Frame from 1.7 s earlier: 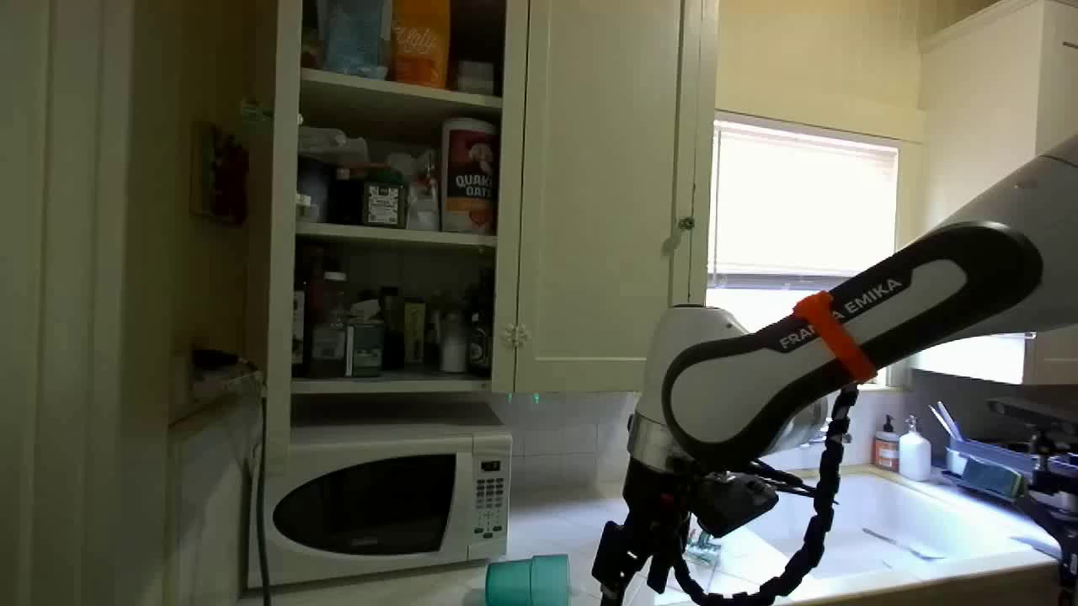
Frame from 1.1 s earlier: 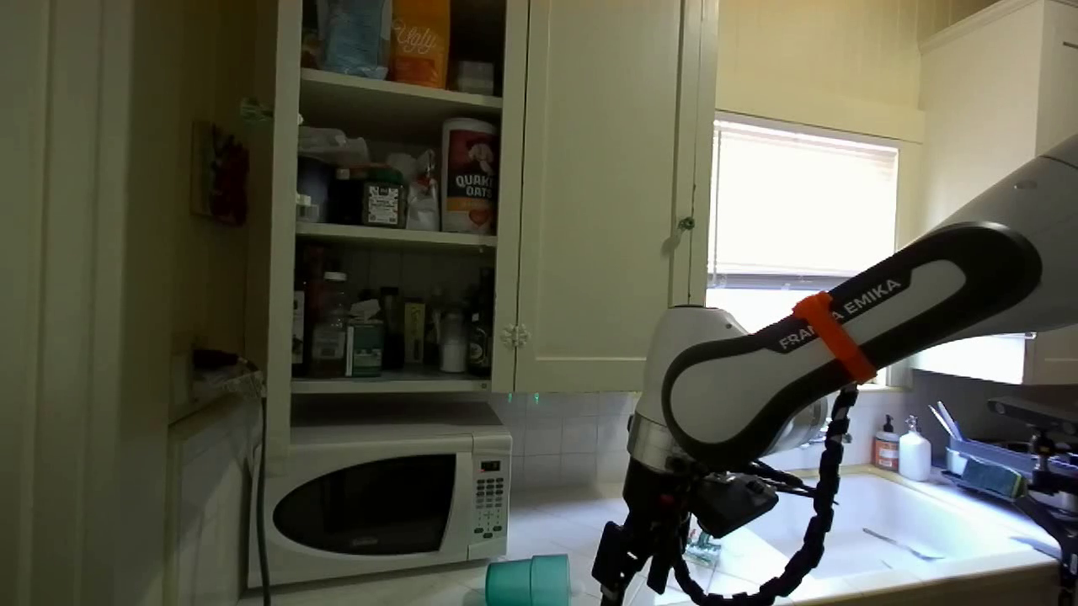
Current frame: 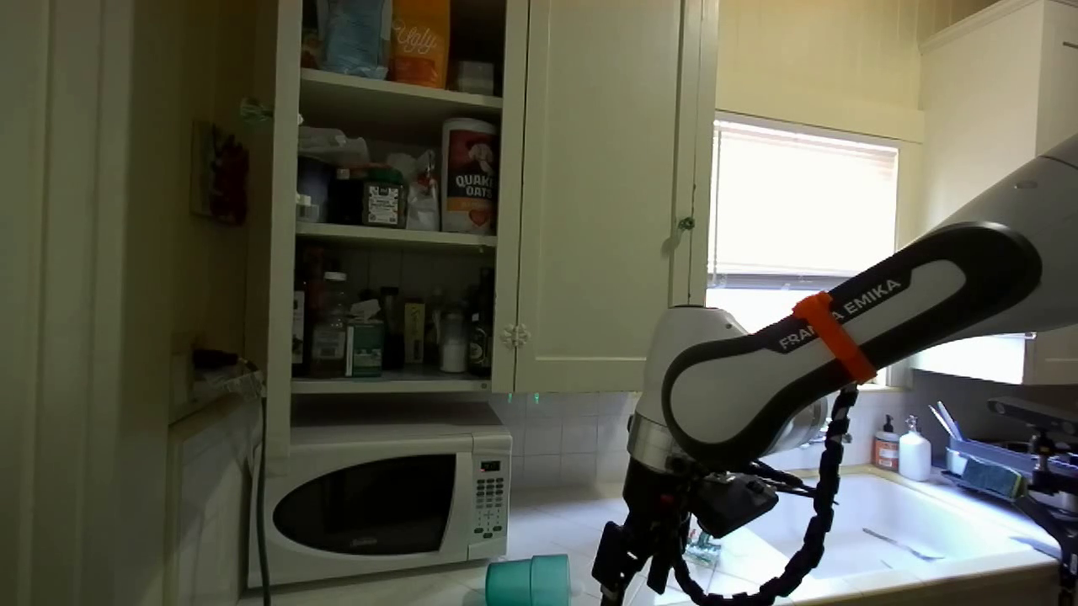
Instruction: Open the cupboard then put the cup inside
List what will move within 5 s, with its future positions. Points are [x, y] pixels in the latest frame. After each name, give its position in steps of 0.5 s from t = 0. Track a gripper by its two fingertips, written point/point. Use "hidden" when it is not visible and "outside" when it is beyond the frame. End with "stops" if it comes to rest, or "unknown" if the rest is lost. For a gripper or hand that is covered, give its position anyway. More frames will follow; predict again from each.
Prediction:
gripper: [652, 589]/outside [652, 589]/outside [651, 586]/outside [663, 512]/[621, 535] [698, 417]/[654, 432] [709, 369]/[664, 378] [708, 372]/[663, 381] [710, 348]/[666, 356] [756, 227]/[709, 231] [758, 196]/[716, 197] [734, 204]/[695, 202]

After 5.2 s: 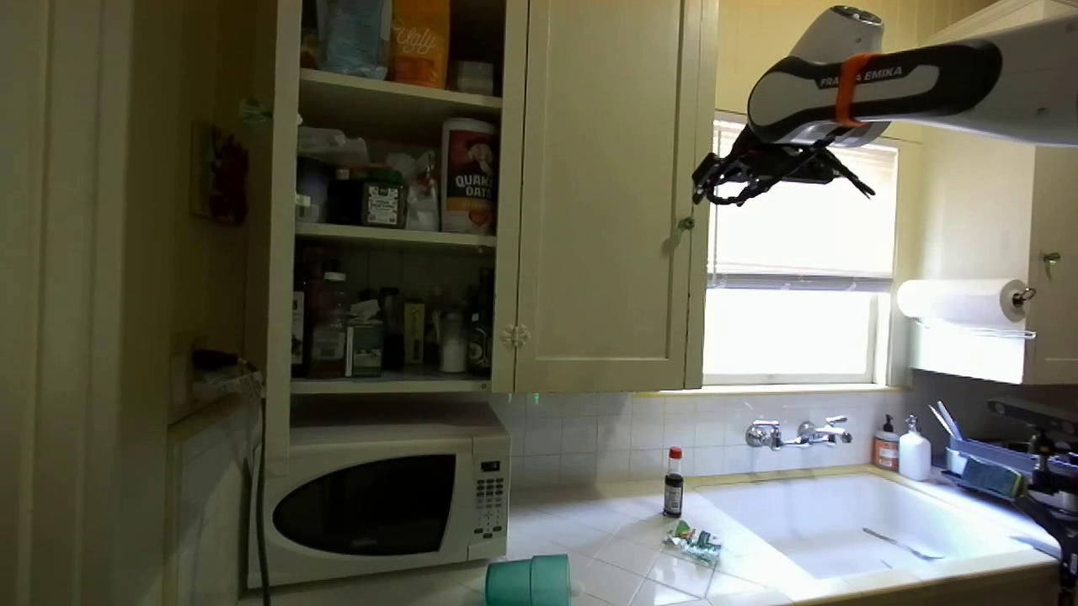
gripper: [736, 204]/[697, 202] [746, 204]/[707, 200] [733, 216]/[697, 211] [733, 217]/[697, 215] [726, 208]/[691, 208] [717, 226]/[684, 227] [701, 226]/[675, 227] [694, 225]/[676, 226] [692, 226]/[681, 226] [701, 221]/[689, 223] [705, 198]/[690, 202]

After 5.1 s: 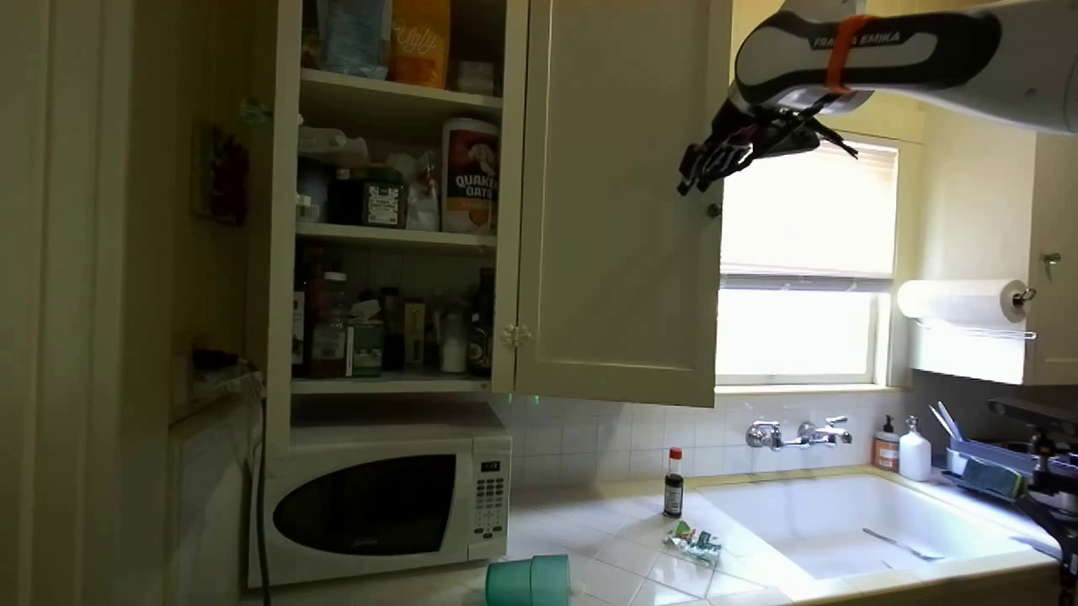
gripper: [700, 189]/[682, 193] [680, 103]/[642, 105] [780, 76]/[725, 75] [858, 107]/[796, 105] [811, 143]/[765, 138] [767, 146]/[736, 143] [751, 143]/[733, 141] [751, 146]/[735, 143] [747, 154]/[732, 148] [705, 175]/[698, 164] [686, 174]/[689, 161]

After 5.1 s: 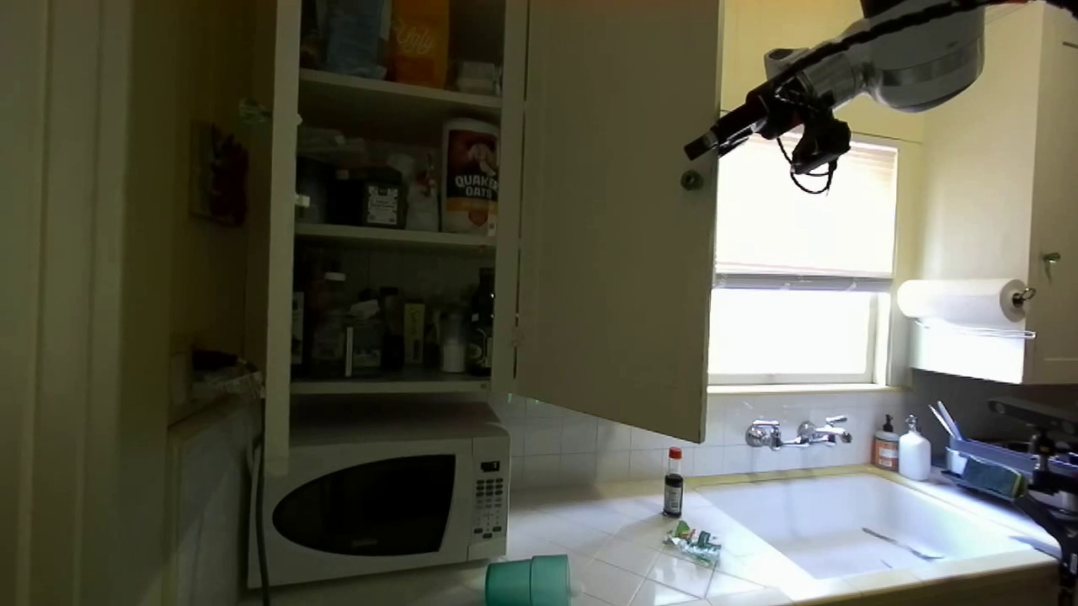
cream cupboard door: [617, 209] [597, 211] [578, 214] [563, 215] stops
gripper: [681, 172]/[687, 159] [652, 147]/[671, 140] [634, 116]/[659, 112] [664, 149]/[665, 144] [689, 229]/[675, 231] [704, 312]/[682, 313] [699, 359]/[663, 353] [704, 392]/[661, 382] [706, 395]/[663, 385] [711, 458]/[669, 439] [678, 500]/[647, 473]

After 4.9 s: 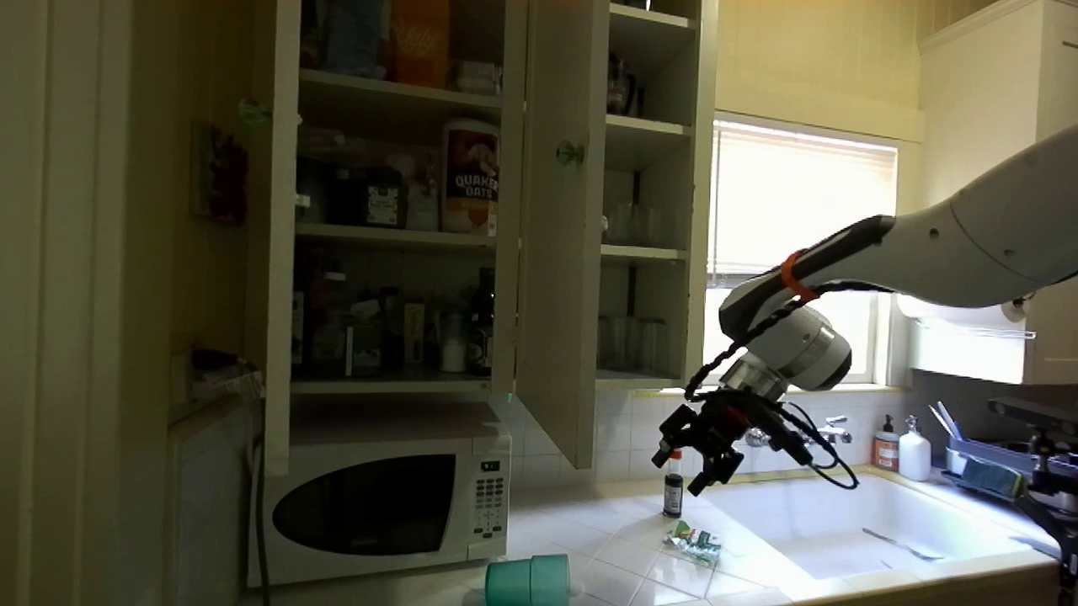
teal plastic cup: [529, 582] [529, 582] [529, 582] [529, 582] [529, 582] [529, 582] [526, 578] [560, 566] [640, 554] [698, 526] [713, 508]
gripper: [691, 493]/[658, 469] [660, 525]/[629, 498] [640, 546]/[610, 519] [600, 566]/[574, 540] [569, 568]/[544, 537] [557, 579]/[535, 551] [544, 571]/[537, 562] [562, 547]/[559, 544] [633, 532]/[630, 531] [682, 510]/[678, 510] [700, 497]/[697, 498]

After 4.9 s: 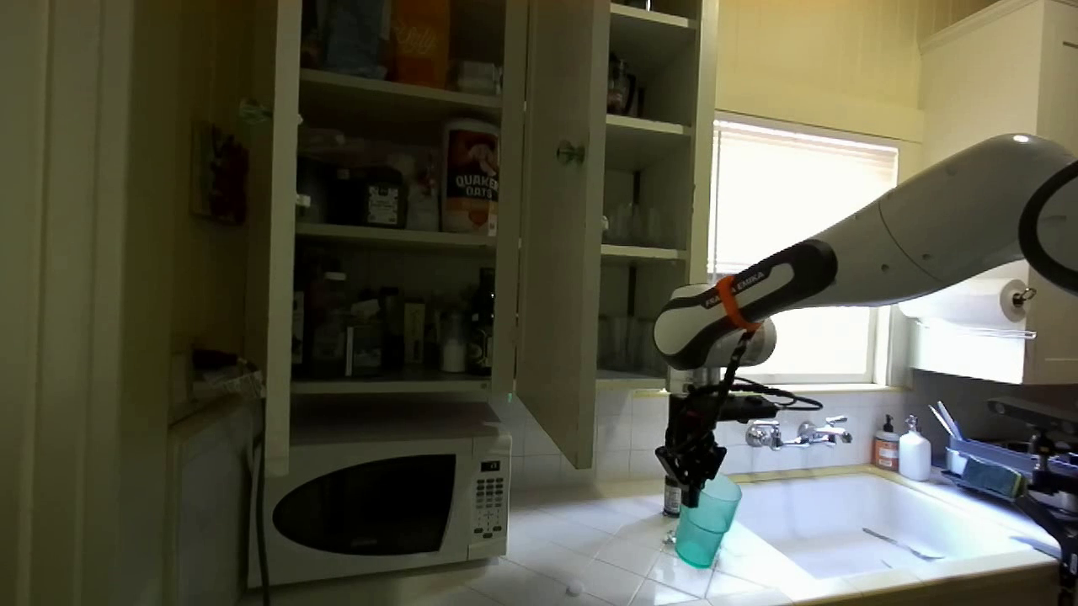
teal plastic cup: [707, 520] [748, 430] [713, 393] [734, 403] [739, 383] [729, 355] [721, 345] [697, 350] [669, 340] [647, 326] [633, 322]
gripper: [693, 505]/[690, 506] [744, 423]/[742, 425] [711, 373]/[710, 374] [732, 387]/[730, 388] [739, 372]/[738, 372] [746, 336]/[747, 336] [733, 333]/[735, 334] [711, 339]/[714, 340] [690, 330]/[693, 330] [649, 304]/[652, 305] [637, 304]/[640, 305]

